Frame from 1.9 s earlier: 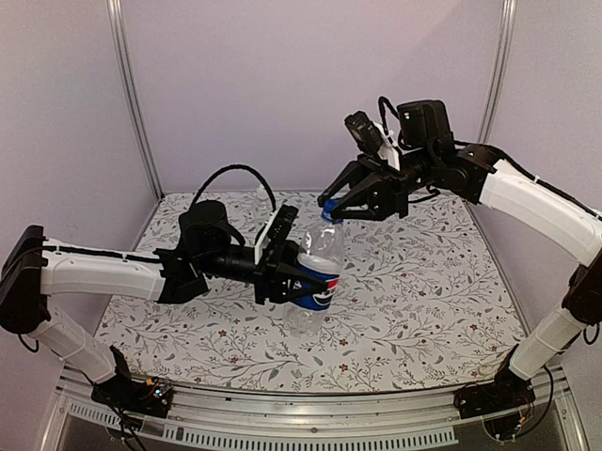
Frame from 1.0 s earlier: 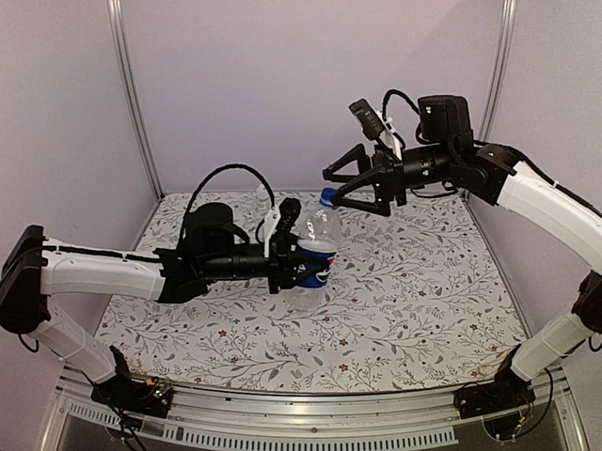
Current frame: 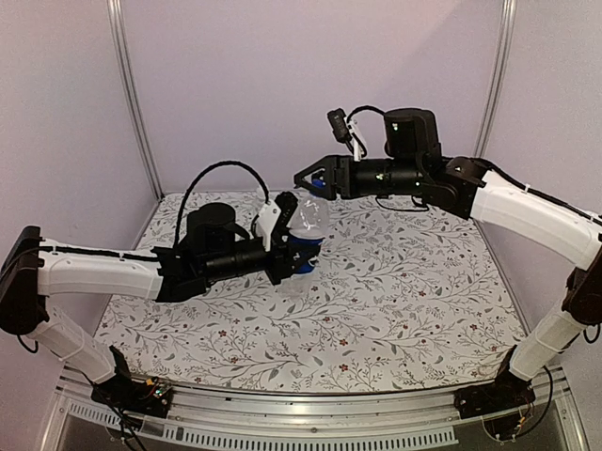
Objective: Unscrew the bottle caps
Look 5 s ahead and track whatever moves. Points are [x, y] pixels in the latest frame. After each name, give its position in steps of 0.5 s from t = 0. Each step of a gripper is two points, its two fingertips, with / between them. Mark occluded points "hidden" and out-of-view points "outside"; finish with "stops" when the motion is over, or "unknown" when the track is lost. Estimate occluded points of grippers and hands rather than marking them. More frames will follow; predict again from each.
Pepsi bottle with blue label: [305, 241] [303, 241] [303, 239] [303, 239] [303, 239] [304, 242] [310, 253] [314, 267] [315, 273] stops
blue bottle cap: [319, 185] [317, 185] [317, 183] [317, 183] [317, 183] [318, 186] [322, 194] [328, 206] [329, 211] stops
robot's left gripper: [310, 238]/[319, 249] [308, 237]/[317, 247] [307, 235]/[316, 245] [307, 235]/[316, 245] [307, 235]/[316, 245] [307, 235]/[316, 245] [314, 241]/[321, 253] [327, 271]/[324, 286] [328, 275]/[324, 289] stops
robot's right gripper: [296, 180]/[312, 180] [298, 184]/[310, 184] [301, 182]/[313, 181] [305, 177]/[316, 176] [306, 178]/[315, 178] [307, 179]/[315, 179] [308, 187]/[311, 181] [328, 210]/[320, 200] [328, 214]/[318, 204] [330, 212]/[321, 204] [333, 216]/[321, 205]

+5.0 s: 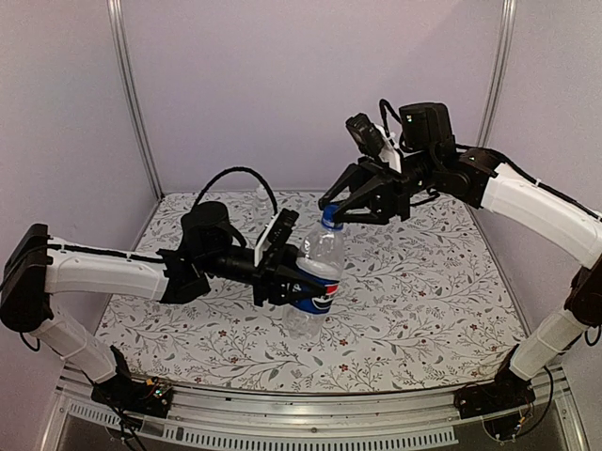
Pepsi bottle with blue label: [317, 276] [317, 265] [312, 249] [307, 240] [305, 239] [304, 240] [305, 240] [310, 247] [315, 270] [318, 280] [318, 280]
blue bottle cap: [333, 213] [332, 205] [327, 192] [321, 184] [320, 183] [320, 184] [320, 184] [324, 190] [330, 212] [334, 222] [334, 222]
robot's left gripper: [330, 278]/[325, 291] [330, 269]/[328, 281] [319, 246]/[324, 256] [311, 237]/[319, 247] [308, 236]/[317, 245] [307, 237]/[316, 246] [307, 238]/[316, 247] [318, 242]/[325, 253] [329, 275]/[326, 290] [329, 285]/[323, 299] [329, 285]/[323, 297]
robot's right gripper: [333, 216]/[322, 206] [330, 215]/[315, 193] [323, 172]/[332, 159] [304, 166]/[328, 164] [302, 178]/[319, 176] [304, 181]/[317, 179] [307, 182]/[315, 180] [309, 186]/[313, 180] [325, 218]/[318, 207] [329, 227]/[320, 216] [328, 227]/[318, 216]

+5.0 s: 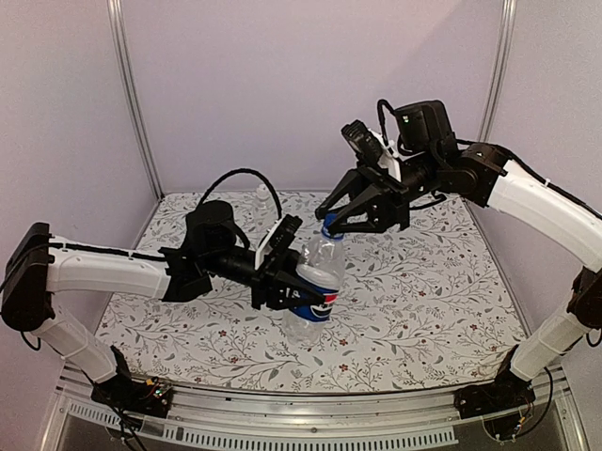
Pepsi bottle with blue label: [318, 281] [317, 274] [315, 254] [308, 243] [304, 240] [303, 239] [303, 239] [303, 238] [303, 239] [308, 254] [313, 270]
blue bottle cap: [334, 223] [333, 215] [328, 197] [321, 187] [317, 185] [316, 183] [317, 183] [317, 182] [317, 183] [323, 197] [330, 211]
robot's left gripper: [329, 285]/[323, 298] [329, 276]/[325, 288] [324, 252]/[326, 263] [312, 240]/[319, 250] [307, 236]/[315, 245] [306, 235]/[315, 245] [306, 235]/[315, 244] [307, 234]/[315, 244] [306, 236]/[315, 245] [311, 239]/[318, 250] [326, 274]/[323, 288]
robot's right gripper: [328, 227]/[319, 216] [328, 230]/[312, 206] [318, 182]/[326, 161] [307, 162]/[332, 158] [303, 180]/[324, 177] [304, 182]/[319, 179] [303, 184]/[317, 181] [303, 182]/[316, 180] [305, 180]/[313, 179] [307, 185]/[313, 181] [328, 214]/[320, 204]

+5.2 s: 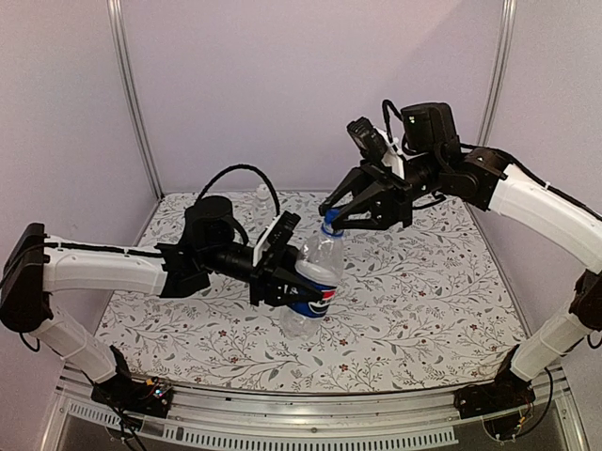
Pepsi bottle with blue label: [316, 278] [316, 269] [303, 243] [281, 212] [279, 211] [277, 210] [279, 213] [291, 225] [305, 239] [307, 243] [312, 239]
blue bottle cap: [333, 218] [345, 196] [365, 190] [380, 221] [365, 273] [358, 299] stops
robot's left gripper: [328, 283]/[322, 296] [327, 291]/[319, 304] [314, 232]/[317, 246] [282, 205]/[293, 214] [281, 205]/[293, 215] [281, 205]/[293, 215] [281, 205]/[293, 216] [296, 221]/[308, 236] [309, 231]/[319, 248] [312, 235]/[322, 253] [310, 235]/[321, 253]
robot's right gripper: [333, 222]/[323, 212] [341, 209]/[329, 199] [370, 174]/[371, 169] [367, 239]/[373, 236] [350, 290]/[357, 286] [353, 300]/[359, 296] [348, 299]/[367, 288] [344, 207]/[368, 191] [324, 177]/[344, 160] [305, 199]/[320, 185] [309, 196]/[315, 190]

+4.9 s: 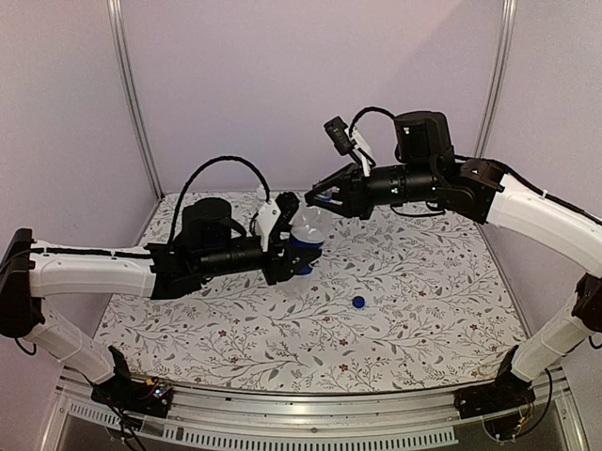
Pepsi bottle with blue label: [307, 243] [327, 228] [365, 227] [363, 238] [363, 243] stops
clear bottle with white cap: [265, 216] [265, 216] [265, 216] [265, 216] [265, 216] [265, 216] [265, 216] [265, 216] [265, 216] [263, 212] [266, 195]
robot's left gripper: [310, 236]/[321, 253] [303, 227]/[324, 257] [291, 217]/[320, 246] [287, 213]/[318, 240] [287, 215]/[319, 241] [280, 211]/[313, 233] [259, 186]/[293, 198] [246, 179]/[275, 186] [251, 191]/[271, 196] [257, 190]/[265, 192] [247, 161]/[256, 163]
robot's right gripper: [308, 197]/[314, 191] [332, 182]/[340, 178] [366, 186]/[376, 183] [359, 205]/[369, 202] [357, 206]/[370, 201] [353, 212]/[377, 204] [355, 189]/[387, 179] [357, 185]/[388, 174] [359, 191]/[390, 179] [358, 194]/[390, 181] [349, 202]/[376, 184]

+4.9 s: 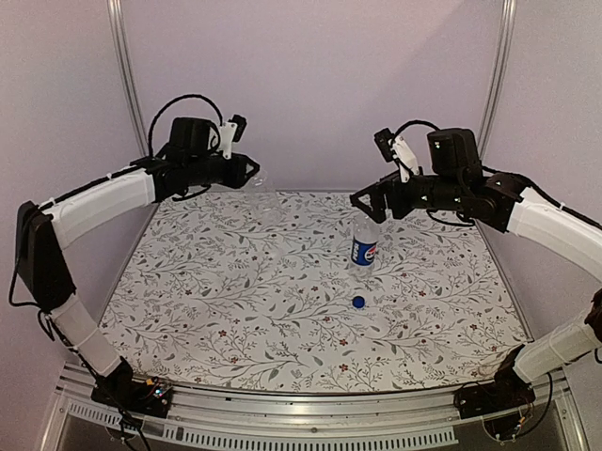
clear bottle with white cap: [262, 195] [289, 198] [306, 217] [317, 224] [317, 228] [317, 234] stops
robot's left gripper: [248, 167]/[257, 169] [261, 159]/[265, 165] [287, 183]/[287, 192] [294, 185]/[295, 194] [296, 188]/[297, 196] [299, 190]/[301, 208] [303, 179]/[295, 206] [315, 184]/[304, 204] [316, 185]/[305, 202] [315, 187]/[308, 200] [314, 187]/[310, 197]
robot's right gripper: [351, 200]/[380, 184] [331, 214]/[347, 186] [310, 245]/[316, 210] [303, 255]/[308, 223] [304, 253]/[307, 231] [305, 258]/[305, 236] [307, 263]/[303, 241] stops

